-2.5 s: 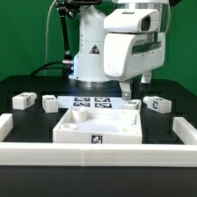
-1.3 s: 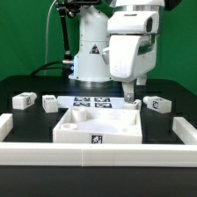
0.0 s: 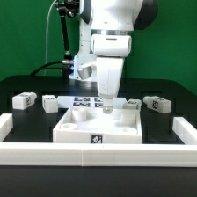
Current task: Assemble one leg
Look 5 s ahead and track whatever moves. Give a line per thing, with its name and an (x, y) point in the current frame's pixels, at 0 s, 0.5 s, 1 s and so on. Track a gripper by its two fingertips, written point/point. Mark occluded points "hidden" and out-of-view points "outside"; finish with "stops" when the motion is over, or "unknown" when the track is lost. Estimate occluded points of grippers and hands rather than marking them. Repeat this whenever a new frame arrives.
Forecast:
white square tabletop: (99, 127) (99, 127) (99, 127) (100, 128) (107, 130) (133, 132) (137, 133) (144, 135) stops
gripper: (107, 112)/(107, 104) (107, 122)/(107, 113) (107, 121)/(108, 115) (108, 119)/(108, 118) (108, 119)/(108, 118) (130, 121)/(130, 121) (131, 122)/(131, 121) (140, 124)/(140, 123) (141, 126)/(139, 122) (142, 130)/(137, 119) (145, 113)/(142, 105)

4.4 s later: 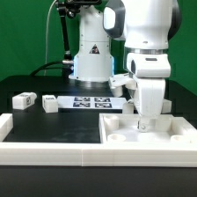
gripper: (142, 130)/(137, 119) (144, 120)/(140, 111) (149, 99)/(148, 93) (146, 98)/(154, 93) (157, 96)/(174, 92) (161, 96)/(181, 93) (161, 102)/(180, 97) (159, 103)/(178, 99) (155, 102)/(174, 97) (154, 106)/(173, 102) (157, 106)/(168, 104)

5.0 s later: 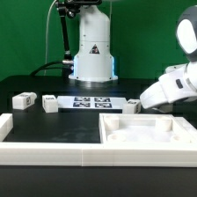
white table leg with tags: (159, 104) (159, 95) (159, 83) (158, 82) (158, 78) (160, 70) (161, 66) (167, 68) (174, 72) (179, 77) (184, 83)
gripper: (157, 106)/(168, 104) (158, 106)/(167, 104) (157, 82)/(167, 80) (158, 81)/(167, 79) (156, 75)/(166, 73) (157, 63)/(167, 62) (157, 64)/(167, 64) (165, 64)/(177, 63) (165, 66)/(177, 64) (169, 69)/(182, 67) (180, 79)/(194, 78)

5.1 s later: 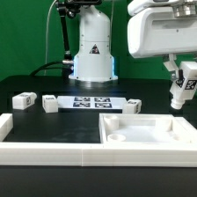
white table leg with tags: (185, 84) (186, 95) (186, 106) (186, 111) (186, 116) (186, 121) (182, 121) stops
gripper: (180, 80)/(194, 78) (178, 83)/(191, 82) (181, 99)/(195, 98) (180, 107)/(194, 105) (180, 113)/(194, 112) (180, 115)/(194, 113) (171, 116)/outside (168, 114)/outside (170, 106)/outside (167, 114)/outside (168, 116)/outside

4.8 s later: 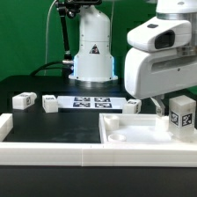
gripper: (166, 115)/(195, 106) (168, 116)/outside (177, 112)/(195, 107) (176, 112)/(191, 108) (174, 113)/(191, 112) (176, 113)/(194, 114) (172, 112)/outside (171, 112)/outside (170, 114)/outside (172, 117)/outside (173, 117)/(192, 110)

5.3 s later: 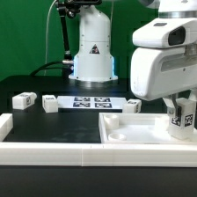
gripper: (177, 116)/(188, 112) (176, 115)/(190, 113) (173, 115)/(191, 115) (176, 113)/(192, 116) (176, 113)/(194, 117) (169, 111)/outside (172, 114)/outside (167, 118)/outside (175, 117)/(191, 115) (175, 117)/(192, 116) (175, 116)/(192, 118)

